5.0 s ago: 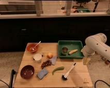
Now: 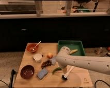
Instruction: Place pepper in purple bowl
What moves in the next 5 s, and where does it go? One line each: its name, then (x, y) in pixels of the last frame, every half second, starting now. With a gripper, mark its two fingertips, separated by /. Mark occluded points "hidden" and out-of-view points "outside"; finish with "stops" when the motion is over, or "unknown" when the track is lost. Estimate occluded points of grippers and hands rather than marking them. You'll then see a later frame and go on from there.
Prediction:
robot's right gripper: (65, 72)/(58, 61) (63, 71)/(57, 61) (62, 71)/(55, 61) (60, 71)/(54, 61) (61, 71)/(55, 61) (61, 71)/(55, 61) (62, 72)/(55, 62) (62, 72)/(56, 62) stops

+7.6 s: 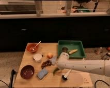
robot's right gripper: (61, 70)/(57, 64) (60, 68)/(57, 65) (59, 67)/(57, 64) (61, 69)/(56, 63) (61, 70)/(53, 61) (63, 69)/(54, 61) (63, 69)/(53, 63) (62, 70)/(52, 65) (61, 70)/(54, 67) (58, 69)/(56, 68) (57, 68)/(56, 68)

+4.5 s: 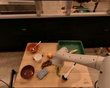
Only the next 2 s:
green chili pepper: (58, 71) (57, 70) (54, 71) (48, 72) (45, 73)
robot's right gripper: (58, 69)/(56, 68) (57, 68)/(56, 68) (55, 67)/(55, 67) (48, 69)/(47, 69) (42, 70)/(41, 70)

